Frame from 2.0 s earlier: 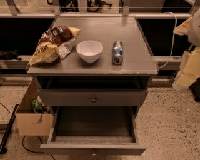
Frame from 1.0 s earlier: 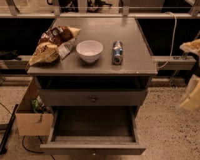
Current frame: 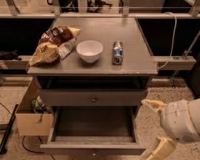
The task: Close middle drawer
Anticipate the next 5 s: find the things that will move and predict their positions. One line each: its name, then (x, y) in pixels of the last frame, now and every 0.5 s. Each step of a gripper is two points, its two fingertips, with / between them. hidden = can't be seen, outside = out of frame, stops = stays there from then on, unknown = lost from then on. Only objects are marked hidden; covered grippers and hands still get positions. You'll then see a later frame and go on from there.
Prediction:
robot gripper: (142, 101)/(142, 159) (134, 126)/(136, 155) (132, 138)/(132, 142) (130, 145)/(130, 148) (128, 152)/(128, 155) (130, 151)/(130, 154) (132, 150)/(132, 153) (131, 147)/(131, 150) (130, 147)/(130, 150) (129, 149)/(130, 152) (123, 157)/(124, 159)

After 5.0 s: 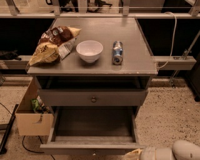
gray wooden drawer with knob: (94, 129) (94, 129) (94, 129) (94, 129) (94, 129) (94, 128) (94, 127) (94, 121) (94, 115) (94, 112) (94, 108)
robot gripper: (123, 157)/(124, 159) (119, 158)/(120, 159) (115, 151)/(116, 154) (119, 156)/(119, 158) (120, 158)/(121, 159) (120, 156)/(121, 159) (122, 148)/(121, 159) (123, 139)/(118, 159) (119, 134)/(114, 151) (114, 131)/(110, 143) (116, 124)/(109, 144)

